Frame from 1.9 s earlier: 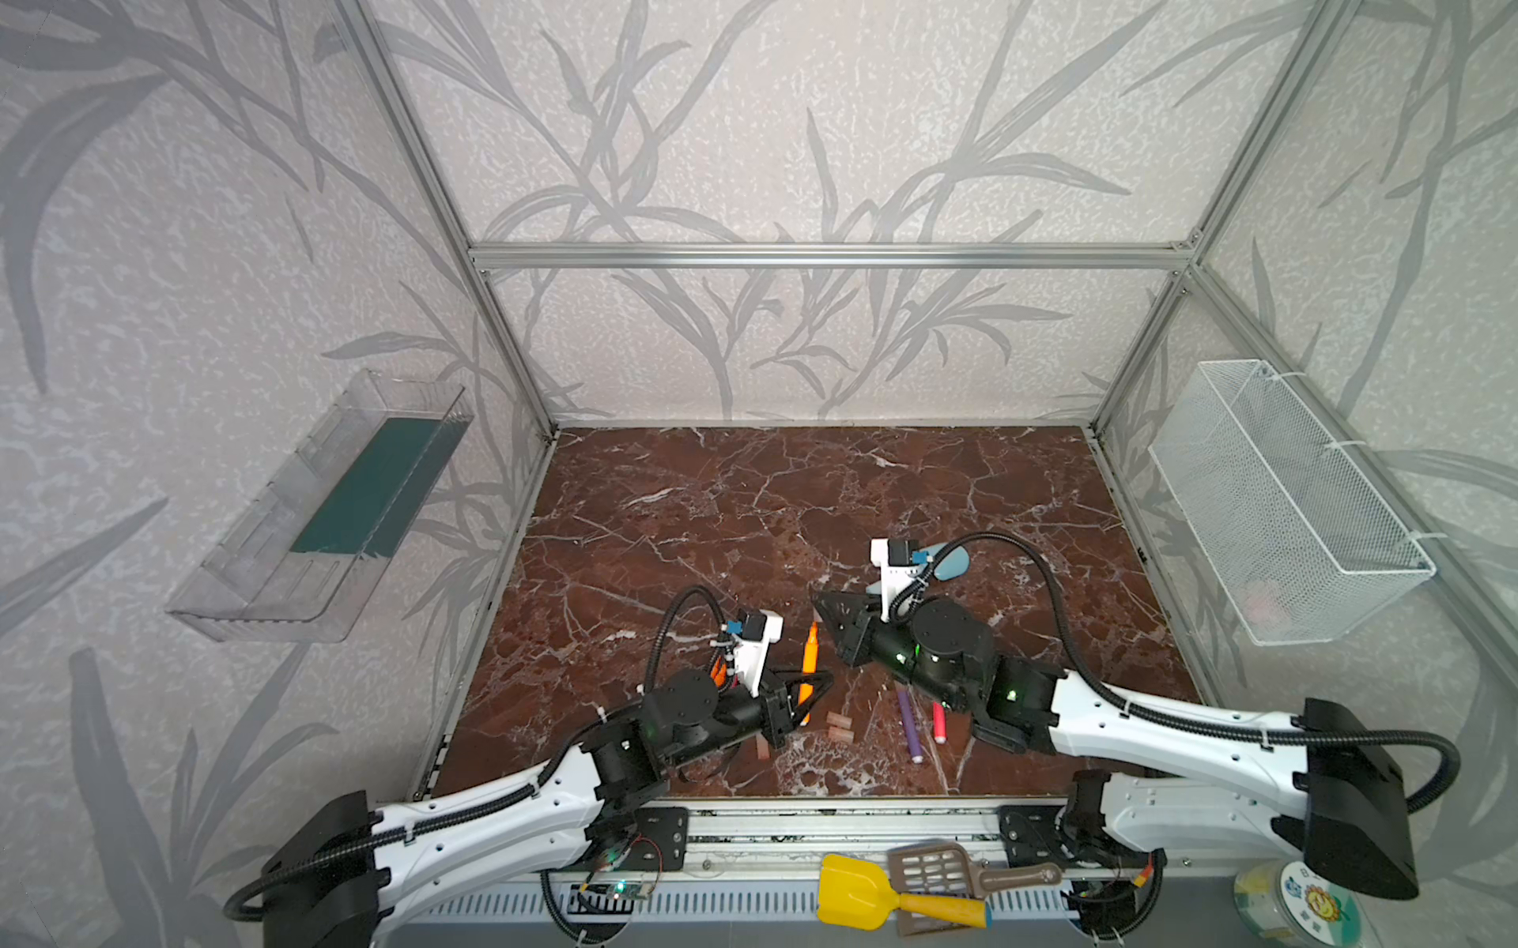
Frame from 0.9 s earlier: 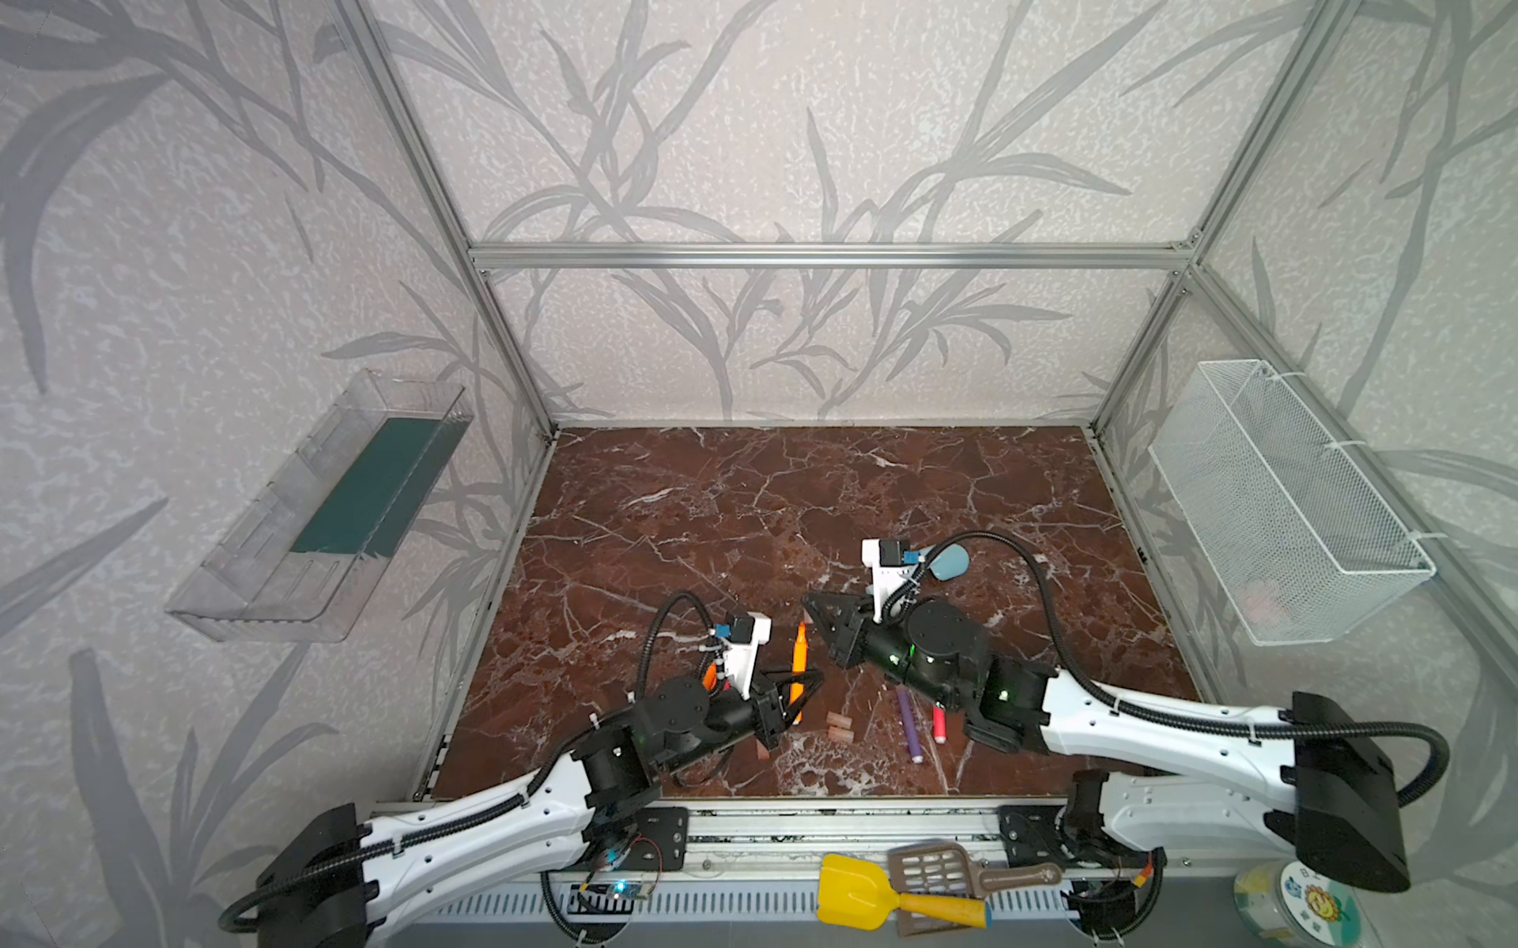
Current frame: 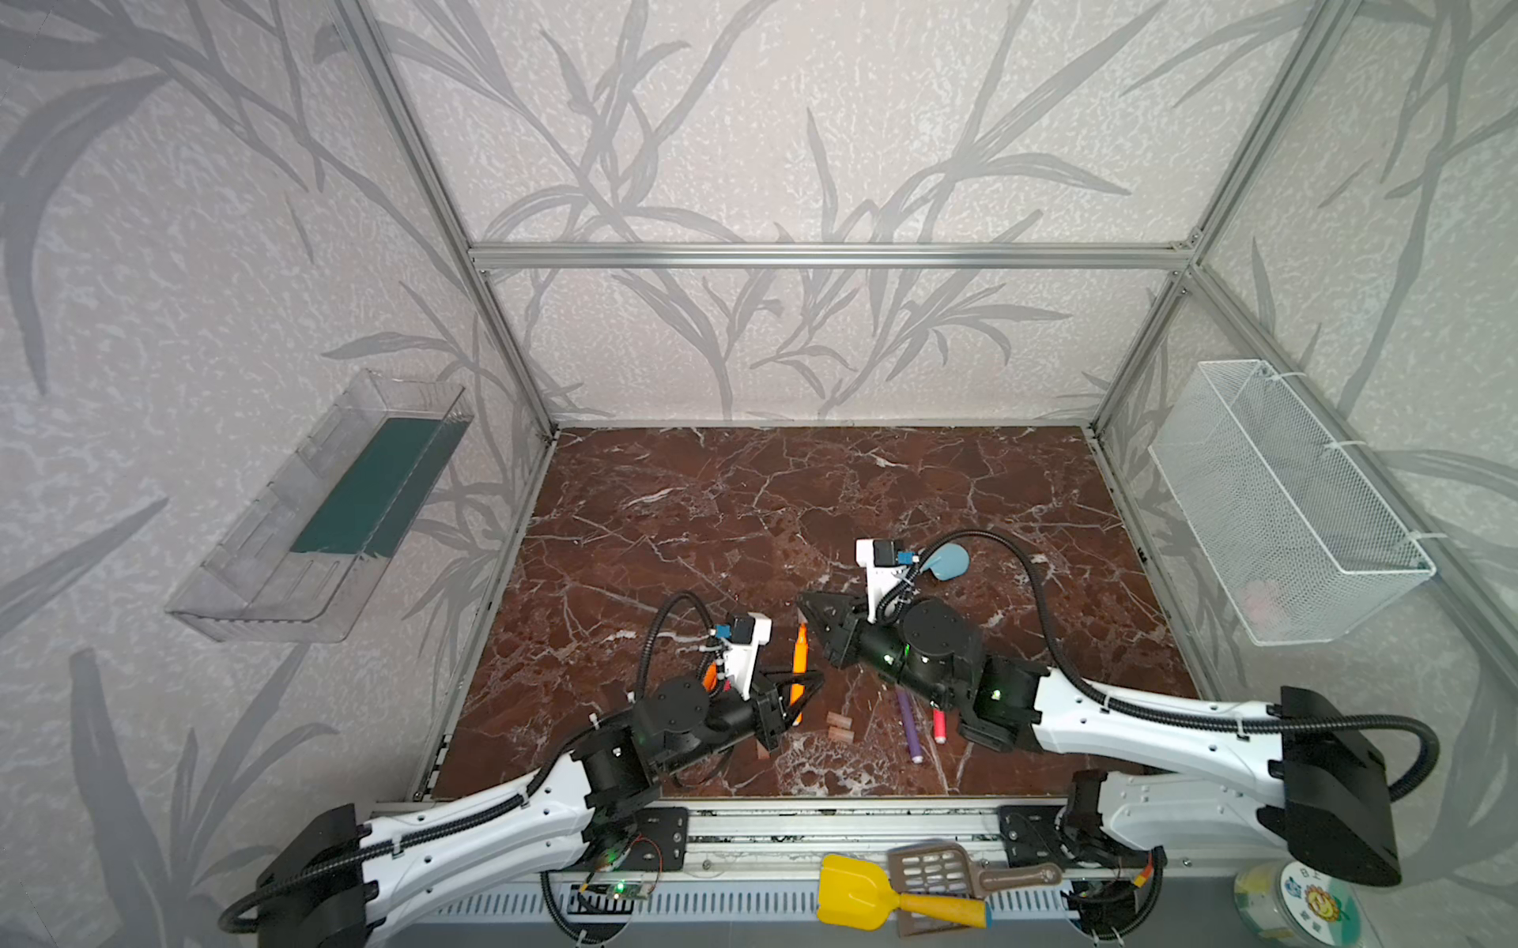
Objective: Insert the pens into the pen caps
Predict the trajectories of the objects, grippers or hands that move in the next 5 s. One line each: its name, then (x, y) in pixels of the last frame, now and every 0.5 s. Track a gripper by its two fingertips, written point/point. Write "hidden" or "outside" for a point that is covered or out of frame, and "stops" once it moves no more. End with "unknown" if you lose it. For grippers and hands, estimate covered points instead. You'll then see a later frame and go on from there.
translucent pen cap: (802, 609) (797, 625) stops
robot's right gripper: (798, 597)/(802, 596) (790, 616)/(795, 615) (792, 641)/(796, 638) (787, 645)/(790, 642) (798, 671)/(812, 653) (793, 630)/(817, 616) (779, 622)/(797, 615) (775, 624)/(781, 621) stops

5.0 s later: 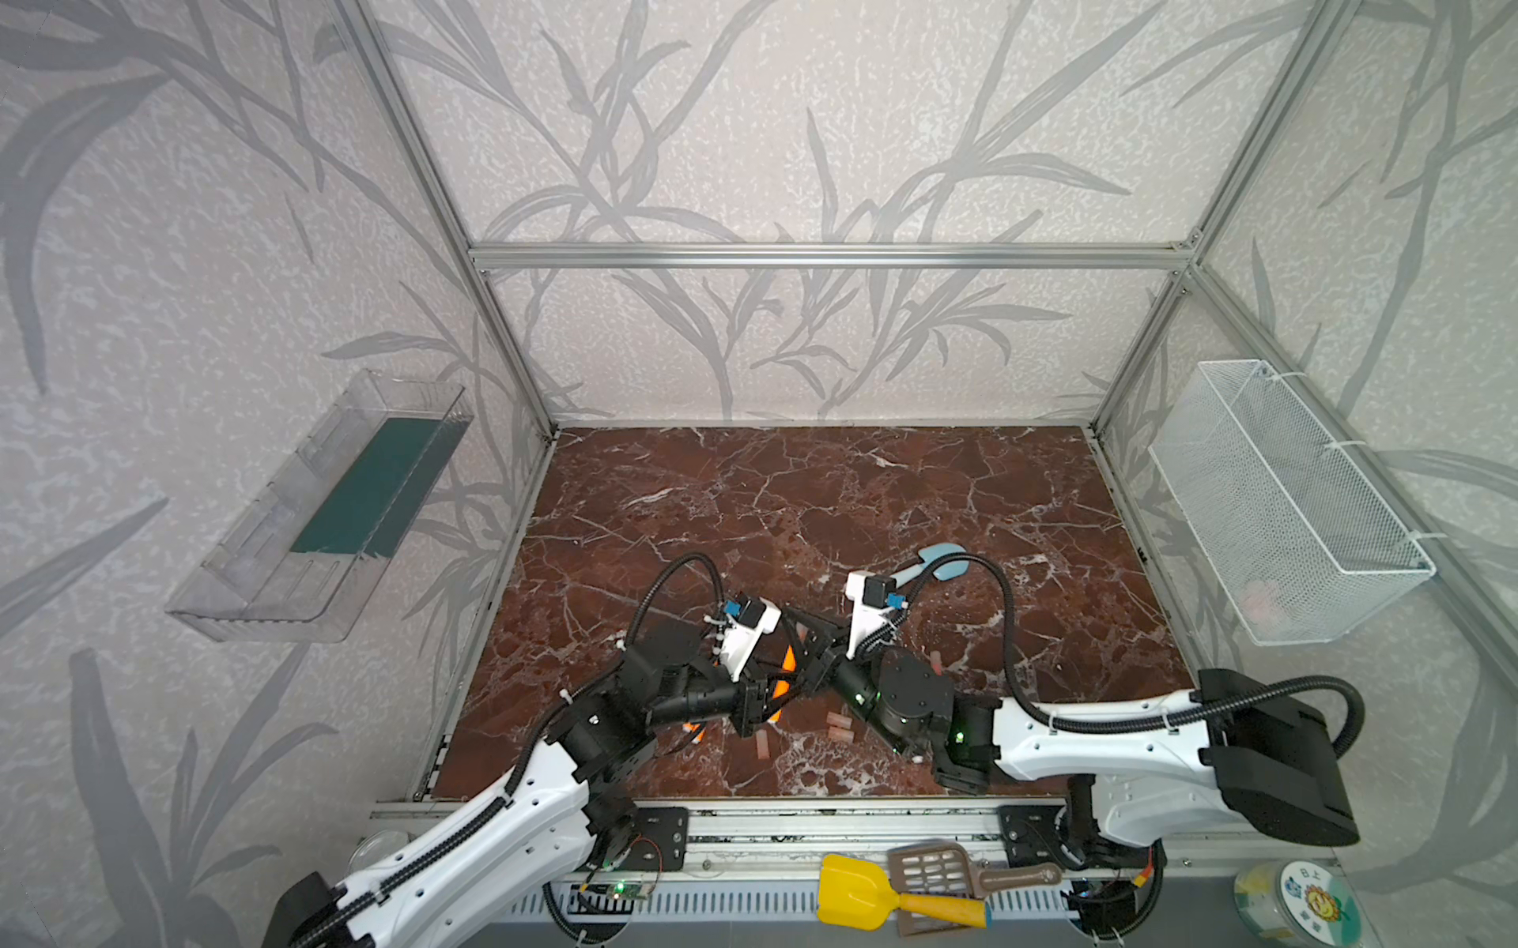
orange pen: (785, 678) (785, 687) (790, 674) (814, 678) (842, 686) (878, 709) (902, 724) stops
translucent pen cap: (795, 630) (795, 635) (799, 624) (822, 627) (842, 630) hidden hidden hidden hidden hidden (899, 671)
robot's left gripper: (802, 668)/(806, 672) (808, 674)/(811, 679) (815, 662)/(819, 667) (816, 666)/(820, 672) (762, 640)/(797, 663) (712, 655)/(758, 663) (708, 662)/(755, 669) (707, 661)/(753, 667) (712, 667)/(754, 673) (732, 669)/(753, 672) (738, 665)/(757, 668)
robot's right gripper: (780, 619)/(785, 618) (777, 622)/(783, 620) (772, 645)/(787, 638) (775, 639)/(782, 636) (838, 644)/(846, 642) (885, 681)/(893, 679) (881, 691)/(888, 690) (882, 684)/(896, 682) (894, 669)/(910, 666) (898, 657)/(916, 654) (899, 659)/(918, 655)

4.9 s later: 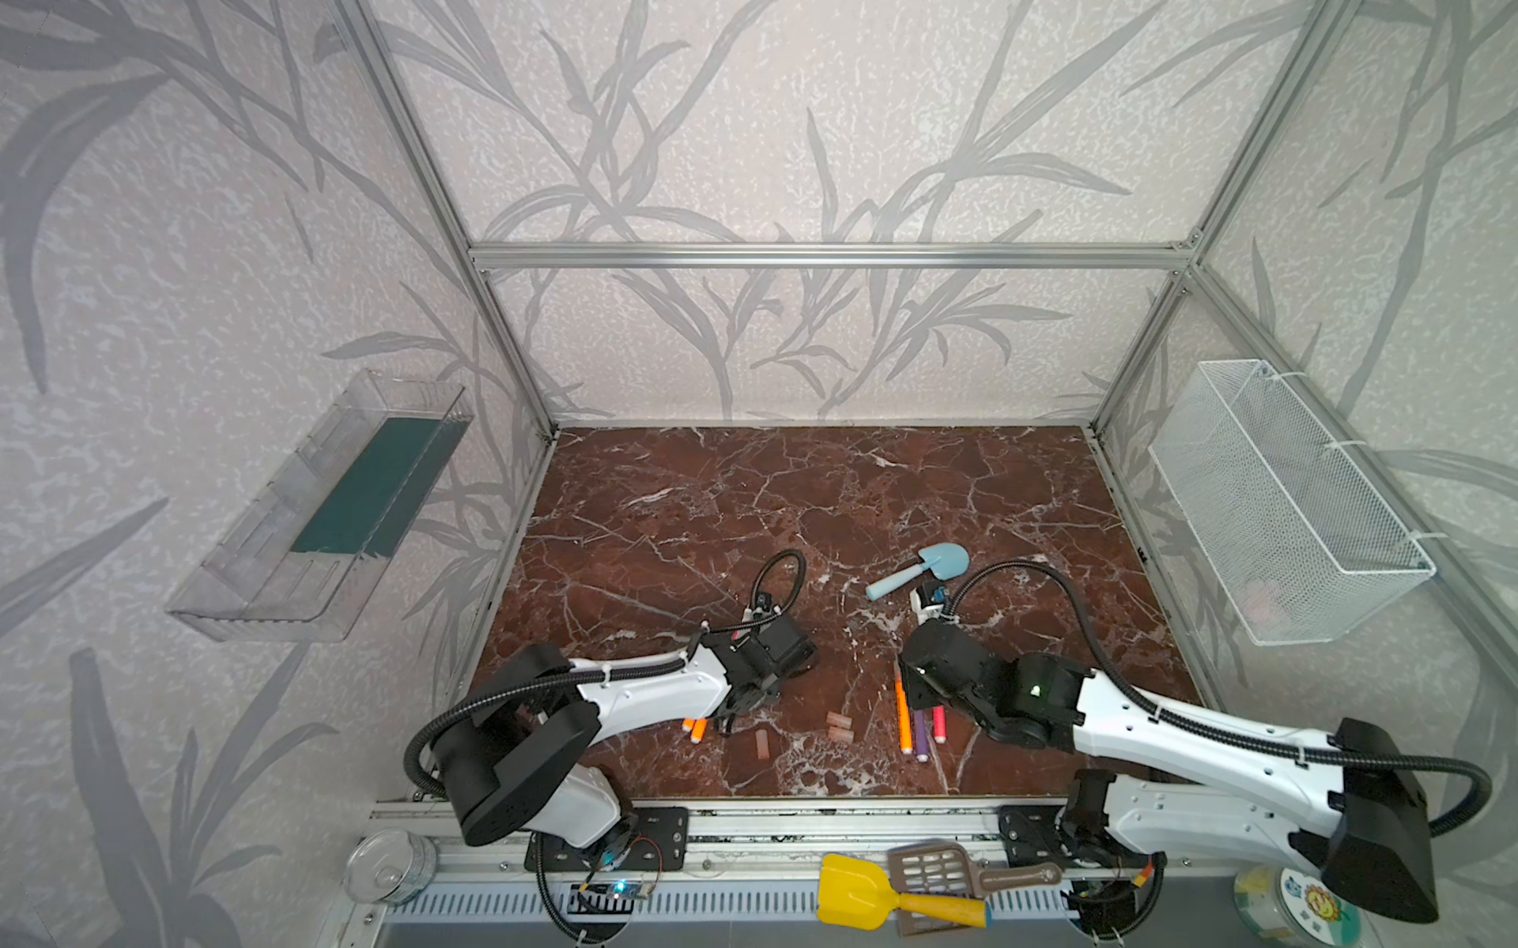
pink pen: hidden hidden hidden hidden hidden (783, 652) (785, 652) (783, 648) (781, 640) (751, 632) (718, 627)
robot's left gripper: (738, 664)/(757, 668) (734, 654)/(764, 658) (727, 661)/(752, 664) (739, 661)/(756, 663) (750, 662)/(758, 663) (778, 657)/(784, 658) (787, 660)/(792, 663) (783, 659)/(797, 666) (788, 661)/(801, 667) (787, 656)/(792, 659) (722, 643)/(728, 644)
robot's right gripper: (899, 658)/(918, 655) (896, 660)/(915, 657) (895, 662)/(914, 659) (895, 663)/(914, 660) (882, 669)/(903, 665) (790, 655)/(811, 650) (770, 634)/(786, 632) (776, 628)/(781, 628) (774, 617)/(779, 617) (779, 617)/(792, 617) (790, 698)/(813, 690)

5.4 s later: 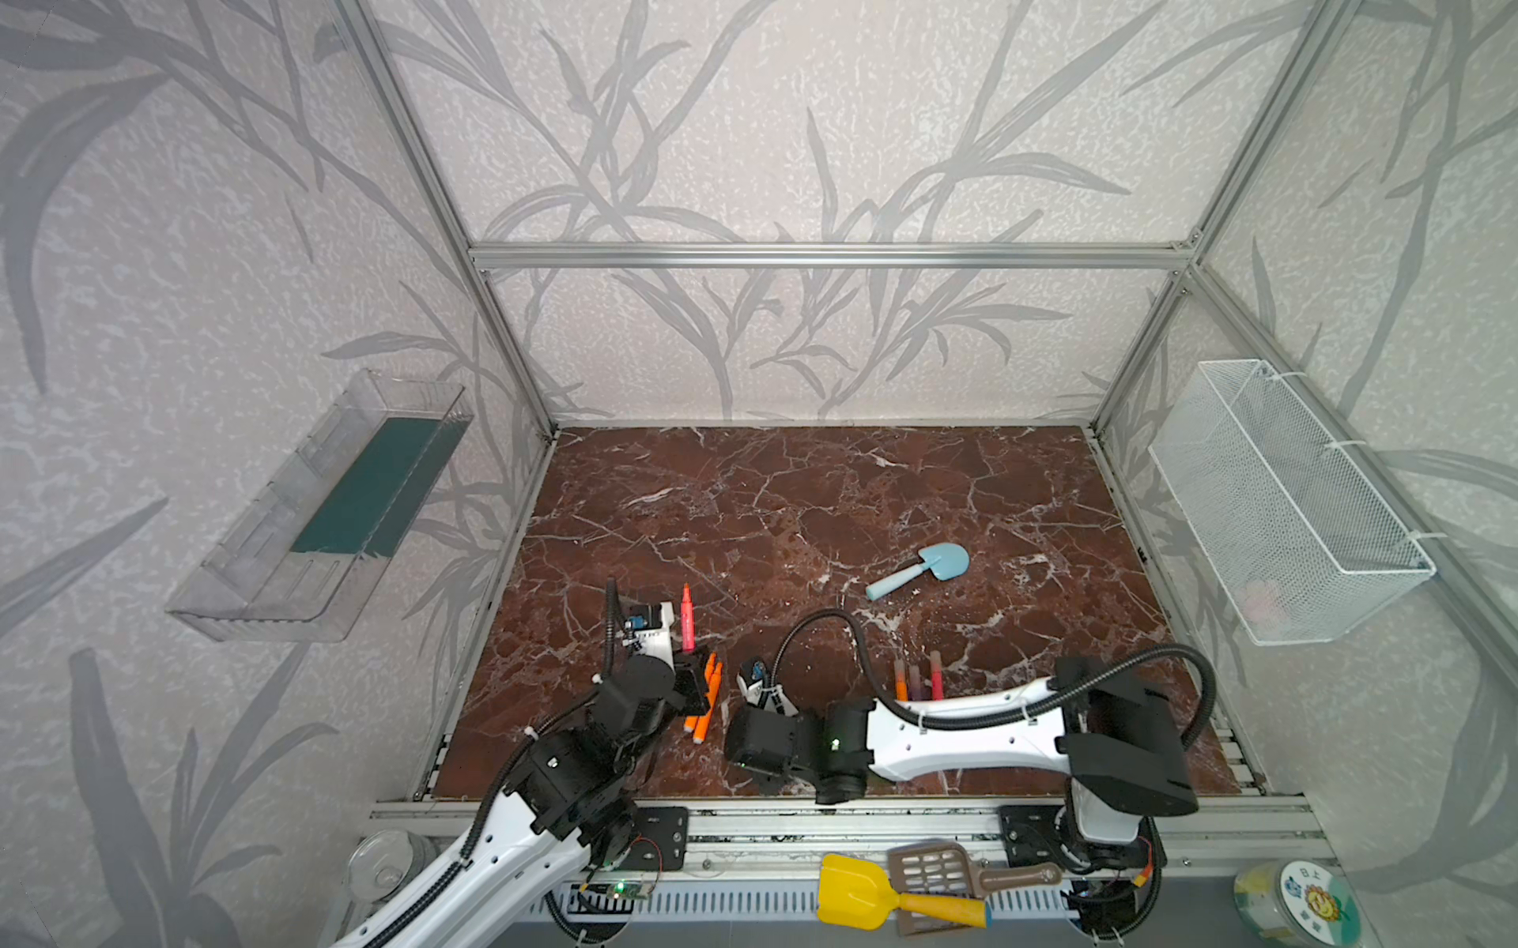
pink pen: (688, 630) (686, 635) (686, 635) (687, 635) (689, 635) (712, 632) (747, 626) stops
translucent pen cap: hidden hidden hidden hidden hidden hidden (797, 578) (771, 564) (761, 567) (756, 572) (757, 582)
robot's left gripper: (699, 651)/(706, 650) (697, 657)/(704, 657) (697, 657)/(704, 657) (697, 658)/(703, 657) (700, 658)/(706, 657) (730, 654)/(736, 654) (767, 648)/(771, 651) stops
robot's right gripper: (748, 751)/(774, 735) (759, 755)/(783, 739) (757, 744)/(773, 735) (756, 736)/(766, 730) (780, 725)/(786, 722) (807, 610)/(813, 609) (793, 559)/(799, 559) (770, 543)/(774, 543) (760, 547)/(764, 547) (749, 553)/(754, 553) (752, 572)/(756, 571)

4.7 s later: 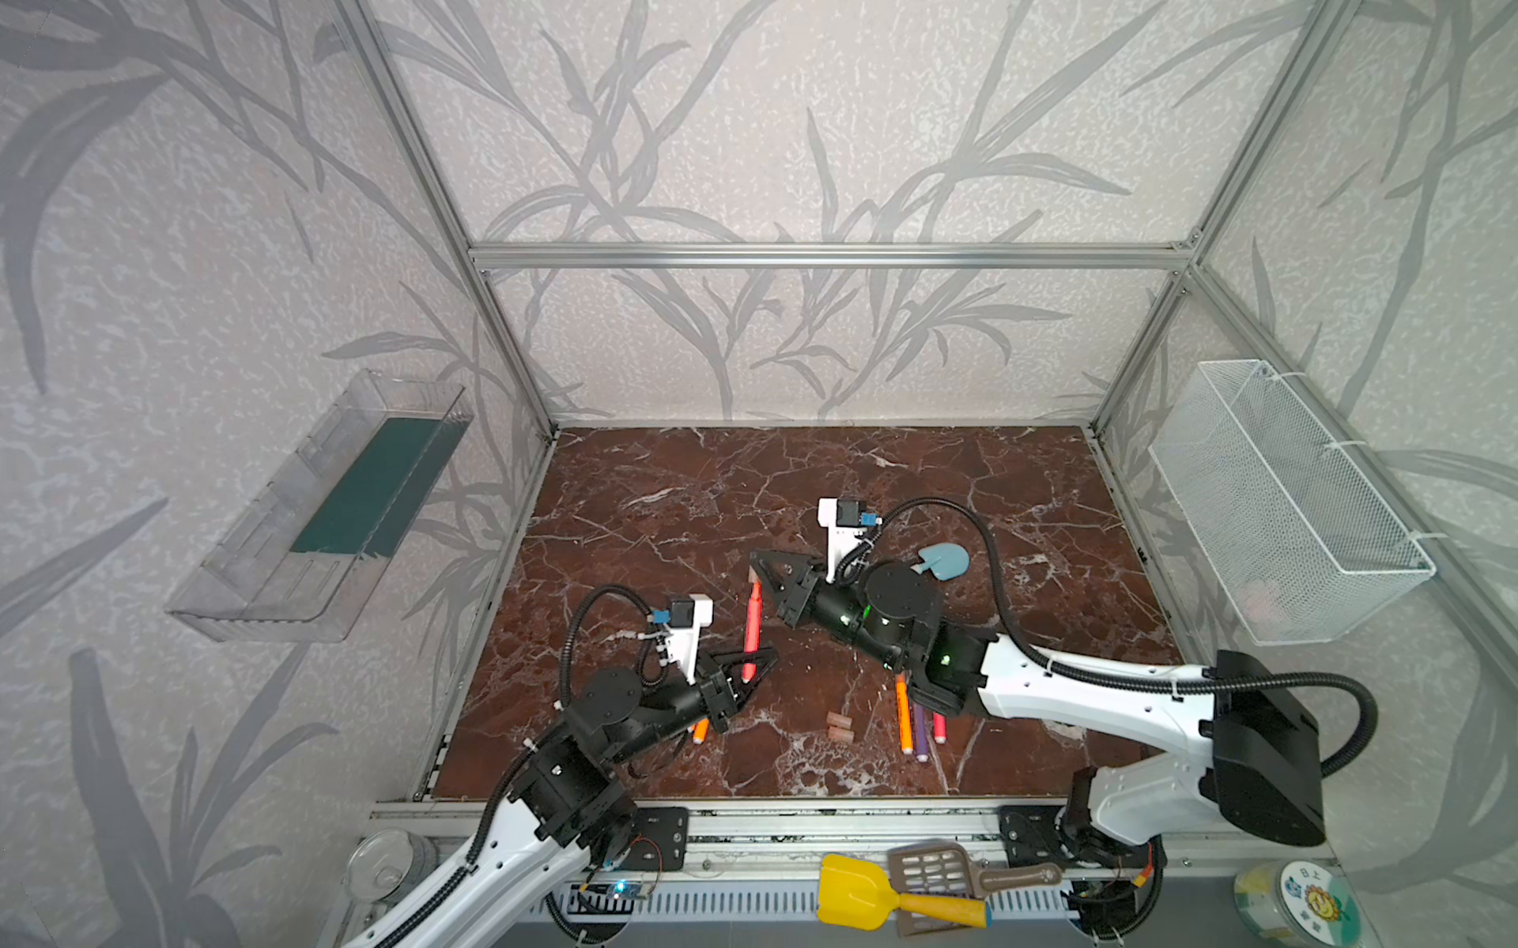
robot's left gripper: (772, 651)/(776, 653) (774, 656)/(777, 659) (768, 660)/(772, 663) (756, 662)/(761, 665) (743, 639)/(749, 641) (766, 646)/(770, 649) (776, 657)/(780, 661) (777, 653)/(781, 657) (777, 631)/(782, 635) (773, 620)/(779, 625) (786, 638)/(790, 643)
robot's right gripper: (749, 557)/(753, 557) (757, 579)/(762, 578) (749, 589)/(755, 588) (741, 595)/(747, 594) (727, 639)/(727, 639) (767, 582)/(791, 576) (734, 575)/(760, 563) (741, 564)/(747, 562) (757, 555)/(764, 553) (761, 549)/(768, 548) (761, 570)/(768, 567)

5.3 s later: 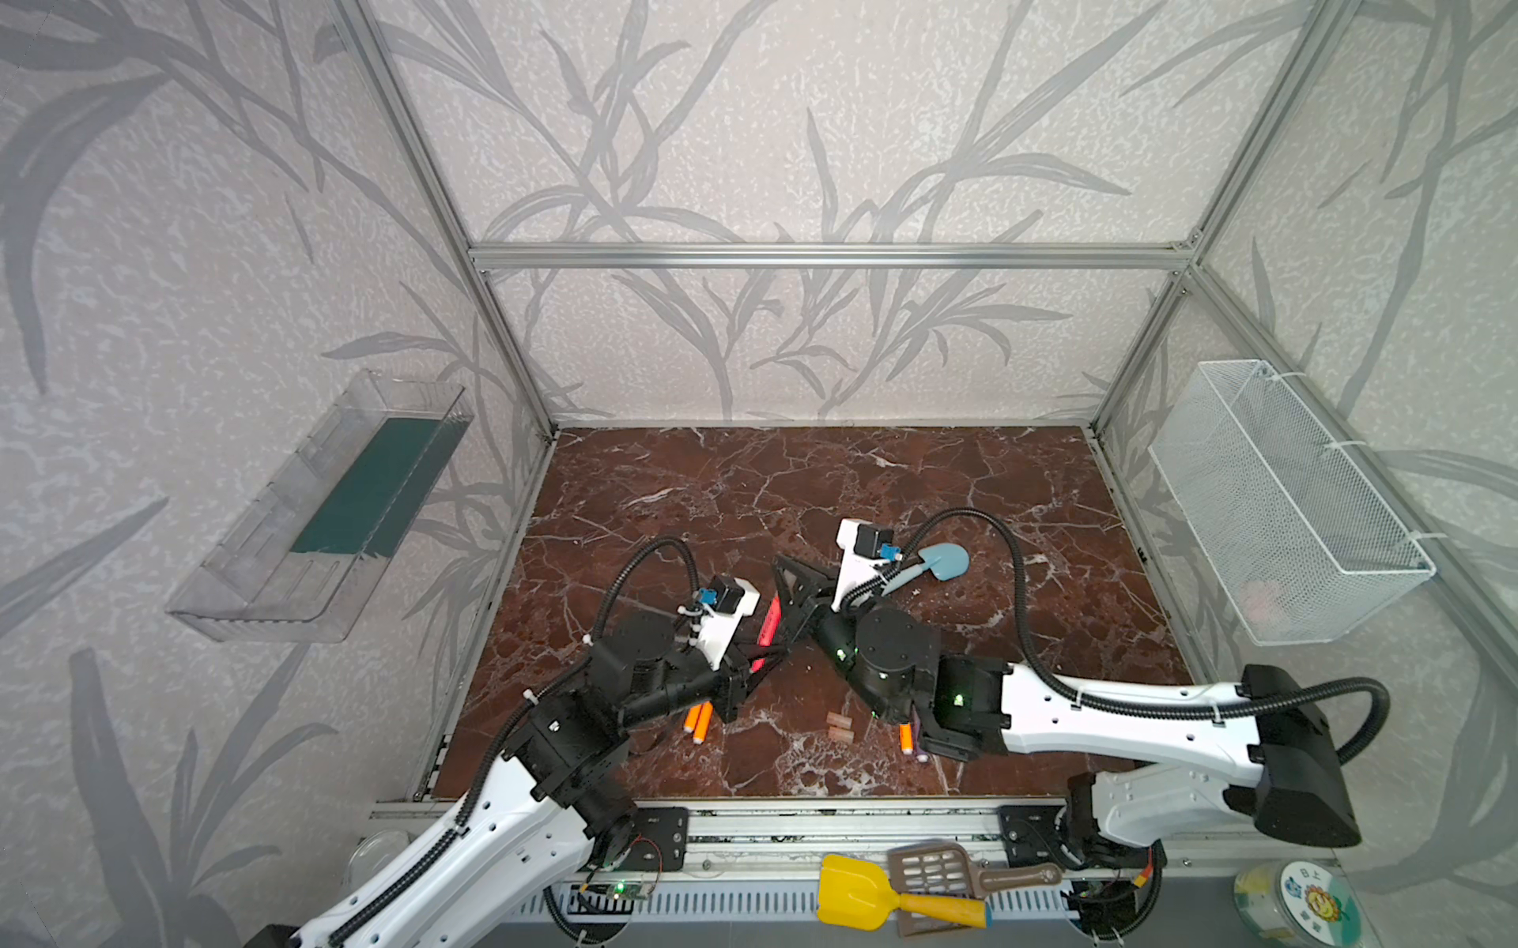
pink pen: (766, 630) (754, 612) (748, 601) (749, 600) (753, 600) (806, 594) (862, 655) (878, 695) stops
translucent pen cap: (783, 578) (764, 560) (750, 549) (747, 546) (752, 545) (806, 540) hidden hidden hidden hidden hidden
robot's left gripper: (777, 637)/(782, 642) (775, 640)/(779, 646) (770, 611)/(774, 617) (773, 611)/(777, 616) (776, 614)/(780, 619) (762, 602)/(787, 625) (695, 625)/(735, 627) (682, 647)/(722, 645) stops
robot's right gripper: (770, 569)/(777, 568) (762, 566)/(769, 565) (768, 595)/(797, 579) (741, 611)/(772, 589) (731, 589)/(742, 582) (775, 578)/(783, 575) (852, 637)/(859, 635) (863, 696)/(870, 694) stops

